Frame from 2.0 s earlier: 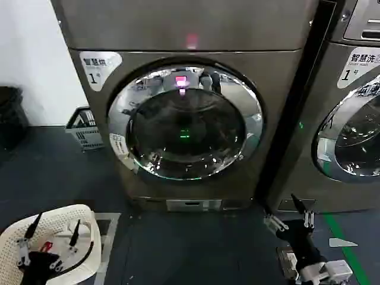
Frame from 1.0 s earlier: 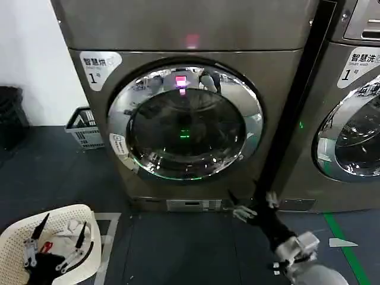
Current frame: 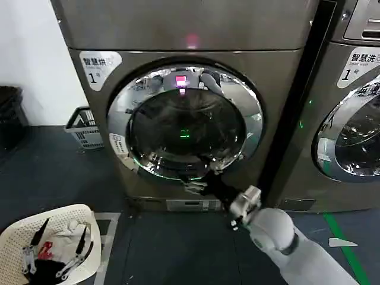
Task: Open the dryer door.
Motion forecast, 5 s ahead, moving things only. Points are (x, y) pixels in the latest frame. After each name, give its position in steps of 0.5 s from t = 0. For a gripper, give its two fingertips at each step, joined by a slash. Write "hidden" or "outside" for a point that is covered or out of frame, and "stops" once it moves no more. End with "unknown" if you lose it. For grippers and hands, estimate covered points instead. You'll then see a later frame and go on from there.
round chrome and glass dryer door: (185, 123) (185, 123) (185, 123) (185, 123) (185, 123) (185, 123) (185, 124) (184, 130) (182, 141) (184, 154) (188, 162)
left gripper: (49, 218)/(86, 226) (49, 220)/(86, 228) (49, 220)/(87, 228) (50, 220)/(88, 228) (51, 219)/(88, 227) (49, 219)/(86, 227) (44, 218)/(82, 226) (35, 215)/(74, 221) (29, 208)/(67, 211) (42, 184)/(77, 194) (97, 166)/(126, 191)
right gripper: (176, 175)/(198, 156) (156, 169)/(177, 150) (140, 166)/(161, 144) (129, 163)/(149, 142) (119, 161)/(138, 142) (114, 164)/(132, 144) (111, 169)/(129, 148) (112, 183)/(127, 157) (111, 206)/(128, 176) (119, 237)/(137, 200) (149, 244)/(161, 205)

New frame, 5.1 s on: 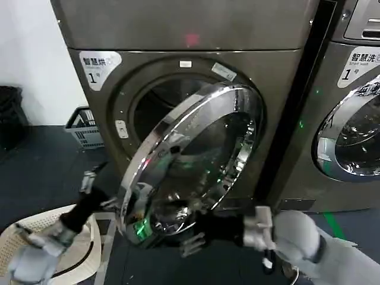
round chrome and glass dryer door: (189, 164) (190, 166) (212, 180) (271, 191) (329, 176) (343, 155) (343, 161) (343, 166) stops
left gripper: (107, 162)/(135, 190) (141, 172)/(159, 199) (182, 166)/(198, 196) (233, 157)/(247, 191) (272, 159)/(284, 191) (279, 158)/(290, 187) (253, 154)/(265, 184) (227, 150)/(241, 181) (156, 182)/(168, 192) (94, 214)/(105, 214) (74, 231)/(69, 240)
right gripper: (156, 246)/(166, 205) (218, 209)/(239, 180) (283, 191)/(311, 174) outside outside outside outside outside outside outside outside

